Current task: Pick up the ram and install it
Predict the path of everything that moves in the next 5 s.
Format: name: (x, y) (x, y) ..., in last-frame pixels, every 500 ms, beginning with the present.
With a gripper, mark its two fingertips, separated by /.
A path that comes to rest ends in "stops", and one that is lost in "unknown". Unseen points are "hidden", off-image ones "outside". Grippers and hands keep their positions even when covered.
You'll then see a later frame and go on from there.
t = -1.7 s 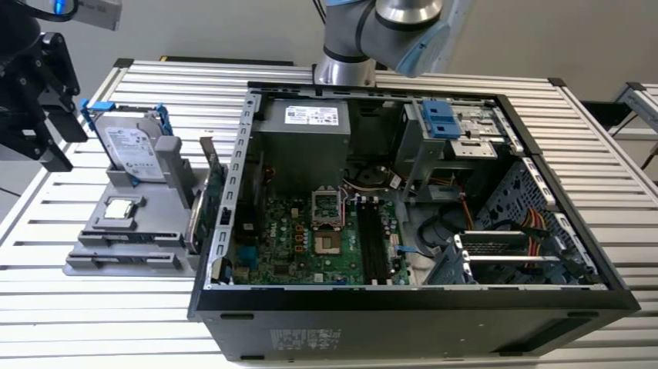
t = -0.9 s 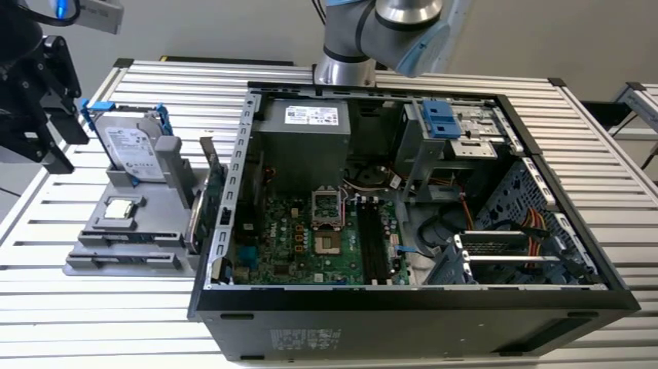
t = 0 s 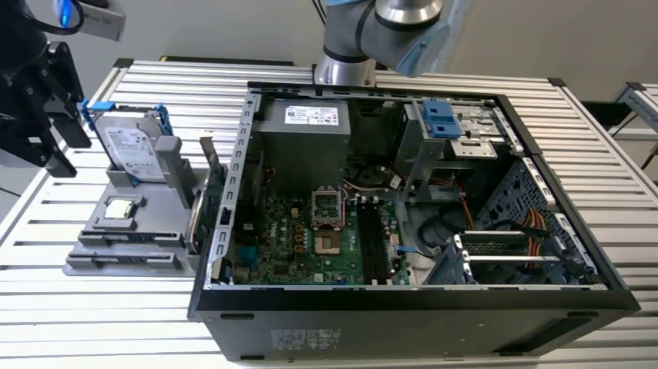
gripper: (83, 124)/(51, 185) (84, 127)/(52, 187) (84, 128)/(52, 189) (84, 130)/(51, 191) (84, 132)/(52, 193) (85, 134)/(53, 195) (85, 136)/(54, 196) (86, 138)/(56, 198) (87, 139)/(56, 199) stops

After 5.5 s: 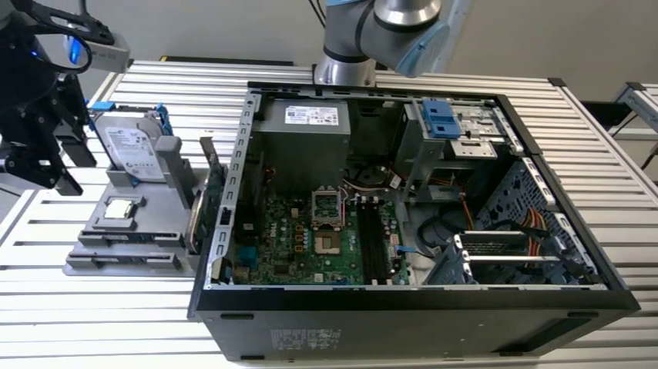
gripper: (89, 144)/(59, 204) (90, 146)/(60, 206) (91, 149)/(62, 209) (93, 152)/(64, 211) (94, 154)/(66, 214) (96, 157)/(68, 216) (97, 159)/(70, 218) (99, 161)/(72, 220) (100, 163)/(73, 222) (101, 166)/(74, 225) (101, 170)/(75, 230)

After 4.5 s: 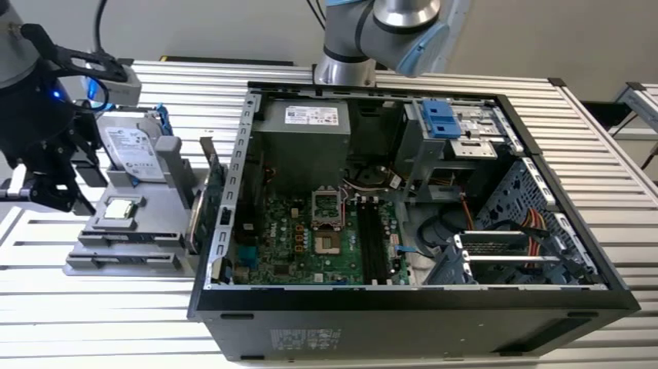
gripper: (101, 166)/(74, 225) (101, 170)/(75, 230) (102, 174)/(76, 234) (103, 178)/(77, 238) (104, 181)/(78, 241) (105, 183)/(80, 244) (106, 186)/(80, 246) (106, 189)/(82, 249) (108, 192)/(83, 252) (109, 195)/(85, 255) (110, 199)/(87, 259)

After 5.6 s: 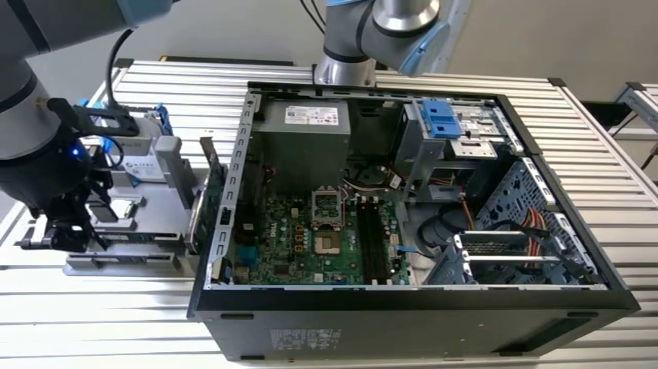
gripper: (112, 203)/(89, 262) (114, 205)/(91, 265) (116, 208)/(93, 267) (118, 211)/(95, 270) (119, 213)/(97, 272) (121, 215)/(99, 273) (123, 217)/(101, 275) (125, 219)/(104, 277) (126, 221)/(106, 279) stops

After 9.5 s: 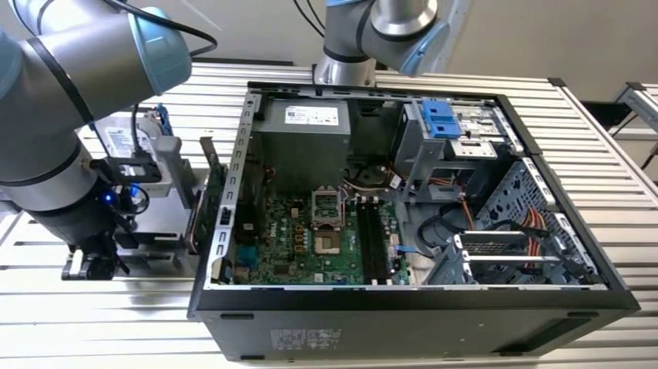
gripper: (133, 230)/(114, 286) (133, 230)/(114, 287) (133, 230)/(114, 286) (133, 230)/(114, 287) (131, 242)/(119, 277) (128, 261)/(128, 261) (128, 261)/(128, 261) (128, 261)/(128, 261) (127, 260)/(127, 260) (125, 257)/(125, 257) (123, 255)/(123, 255)

